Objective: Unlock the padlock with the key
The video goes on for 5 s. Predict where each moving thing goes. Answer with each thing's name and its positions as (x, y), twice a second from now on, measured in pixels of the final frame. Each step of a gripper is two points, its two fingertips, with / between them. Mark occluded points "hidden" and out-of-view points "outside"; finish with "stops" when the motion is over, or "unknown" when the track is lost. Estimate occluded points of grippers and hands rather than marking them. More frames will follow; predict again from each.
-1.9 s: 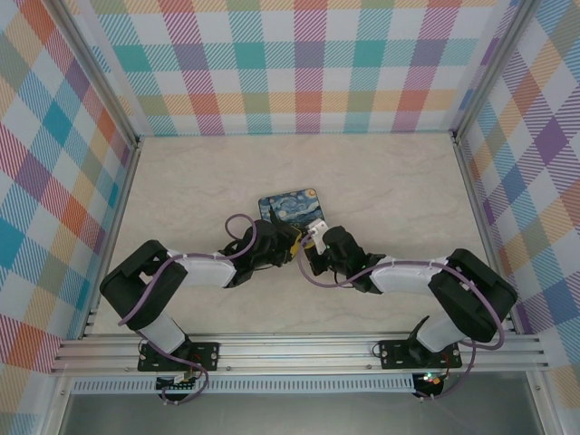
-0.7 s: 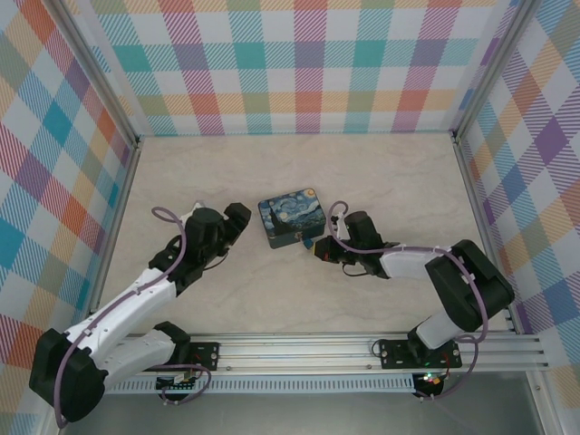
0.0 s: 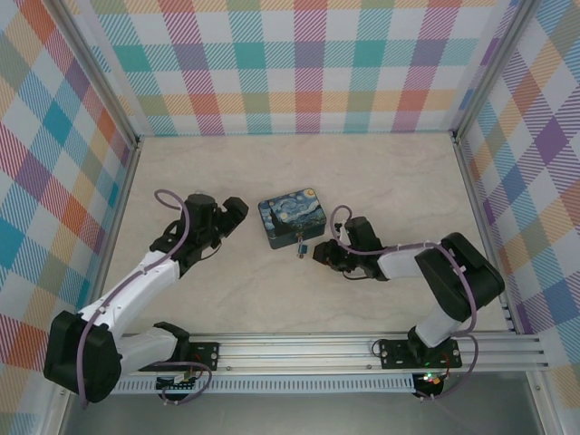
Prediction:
small blue padlock with key: (303, 247) (303, 247) (303, 247) (302, 242) (302, 239) (301, 239) (301, 238) (301, 236) (302, 235) (304, 229) (313, 230)
robot's left gripper: (223, 227)/(241, 207) (234, 223)/(257, 206) (248, 229)/(269, 214) (254, 237)/(271, 223) (256, 237)/(273, 223) (256, 237)/(273, 223) (256, 237)/(273, 223) (256, 237)/(272, 224) (255, 238)/(271, 224) (255, 238)/(271, 225) (249, 238)/(266, 223)
robot's right gripper: (313, 254)/(318, 257) (311, 247)/(321, 248) (306, 241)/(316, 242) (309, 219)/(318, 221) (312, 233)/(318, 234) (305, 234)/(309, 234) (303, 233)/(307, 234) (302, 230)/(303, 230) (305, 228)/(305, 228) (307, 224)/(308, 224) (316, 222)/(316, 222)

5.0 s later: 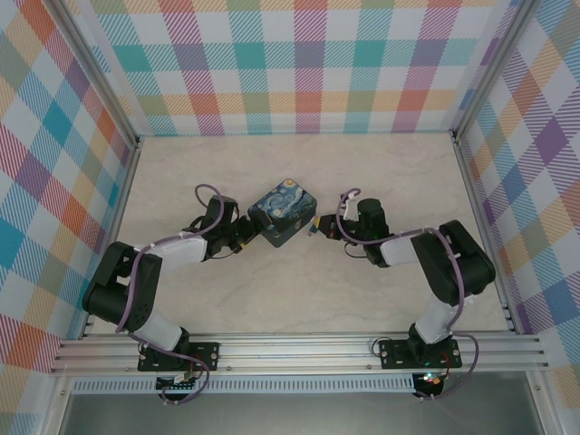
small blue padlock with key: (313, 227) (322, 263) (326, 276) stops
robot's left gripper: (249, 238)/(266, 223) (235, 229)/(256, 212) (219, 220)/(241, 203) (219, 220)/(242, 204) (217, 220)/(240, 204) (203, 222)/(228, 206) (187, 215)/(216, 202) (182, 215)/(212, 203) (181, 216)/(212, 204) (177, 223)/(209, 213) (173, 235)/(206, 230)
robot's right gripper: (316, 221)/(316, 221) (326, 251)/(326, 251) (328, 273)/(329, 273) (324, 267)/(326, 268) (324, 265)/(332, 266) (344, 232)/(365, 233) (383, 217)/(416, 220) (391, 230)/(423, 233) (381, 212)/(412, 211) (383, 206)/(412, 205) (382, 207)/(411, 206)

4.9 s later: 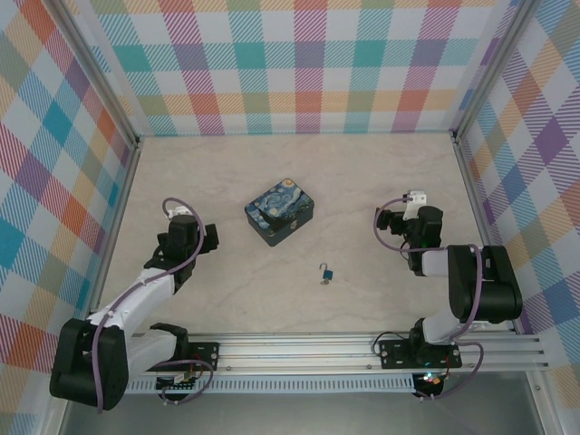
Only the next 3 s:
robot's left gripper: (173, 234)/(206, 228) (185, 228)/(216, 227) (194, 215)/(225, 216) (191, 215)/(222, 216) (194, 221)/(224, 224) (186, 212)/(216, 210) (186, 212)/(216, 211)

